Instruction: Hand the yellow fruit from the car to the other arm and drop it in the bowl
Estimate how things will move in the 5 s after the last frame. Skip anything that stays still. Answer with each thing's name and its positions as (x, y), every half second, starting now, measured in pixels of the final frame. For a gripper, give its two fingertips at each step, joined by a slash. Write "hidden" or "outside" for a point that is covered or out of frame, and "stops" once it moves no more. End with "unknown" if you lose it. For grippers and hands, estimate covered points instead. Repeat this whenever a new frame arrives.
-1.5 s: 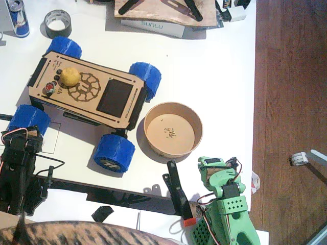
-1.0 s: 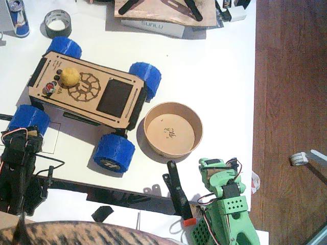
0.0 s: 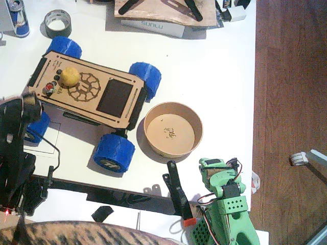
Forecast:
yellow fruit: (70, 77) (70, 77) (70, 77) (70, 77) (70, 77) (70, 77) (70, 77) (71, 77) (72, 78) (73, 78) (100, 103)
left gripper: (36, 112)/(32, 111) (43, 98)/(39, 95) (50, 84)/(46, 80) (55, 81)/(48, 71) (72, 85)/(65, 68) (72, 86)/(67, 68) (71, 86)/(68, 69) (71, 86)/(69, 69) (72, 87)/(70, 69) (74, 87)/(71, 70) (97, 111)/(100, 94)

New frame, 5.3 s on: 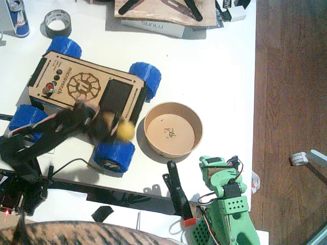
yellow fruit: (125, 131) (133, 188) (132, 186) (131, 185) (130, 184) (130, 184) (130, 184) (130, 184) (130, 185) stops
left gripper: (120, 140)/(124, 122) (131, 195)/(131, 177) (130, 194)/(130, 176) (129, 192)/(129, 174) (129, 192)/(128, 174) (129, 192)/(128, 174) (129, 192)/(128, 174) (129, 192)/(128, 174) (129, 192)/(128, 174) stops
right gripper: (200, 158)/(200, 164) (194, 155)/(195, 161) (175, 167)/(177, 172) (156, 179)/(159, 183) (145, 189)/(147, 189) (137, 198)/(147, 187) (130, 198)/(146, 180) (124, 191)/(141, 173) (118, 186)/(135, 171) (117, 187)/(133, 176) (116, 187)/(131, 182)

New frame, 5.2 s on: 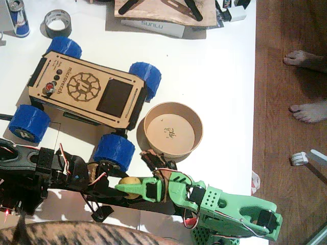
yellow fruit: (130, 188) (130, 188) (130, 187) (131, 185) (135, 177) (152, 149) (169, 121) (172, 112) (172, 112) (160, 115) (153, 126)
brown paper bowl: (173, 130) (173, 130) (173, 130) (173, 130) (173, 130) (173, 130) (173, 130) (173, 130) (173, 130) (168, 125) (164, 121)
left gripper: (128, 195)/(128, 177) (128, 195)/(128, 177) (128, 195)/(128, 174) (129, 195)/(126, 162) (127, 191)/(120, 146) (120, 176)/(114, 137) (113, 162)/(108, 127) (68, 134)/(63, 119) (38, 129)/(34, 126) (30, 138)/(26, 137) (30, 139)/(26, 138)
right gripper: (115, 187)/(131, 184) (117, 186)/(128, 186) (118, 186)/(128, 186) (120, 183)/(129, 184) (125, 174)/(134, 177) (146, 143)/(152, 151) (167, 111)/(171, 125) (172, 103)/(175, 118) (175, 99)/(176, 117) (179, 99)/(179, 118) (185, 114)/(184, 125)

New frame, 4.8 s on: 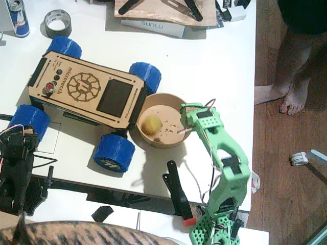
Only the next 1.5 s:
yellow fruit: (152, 125) (156, 127) (157, 130) (157, 130)
right gripper: (181, 105)/(181, 119) (191, 127)/(190, 134) (188, 151)/(189, 156) (186, 155)/(186, 161)

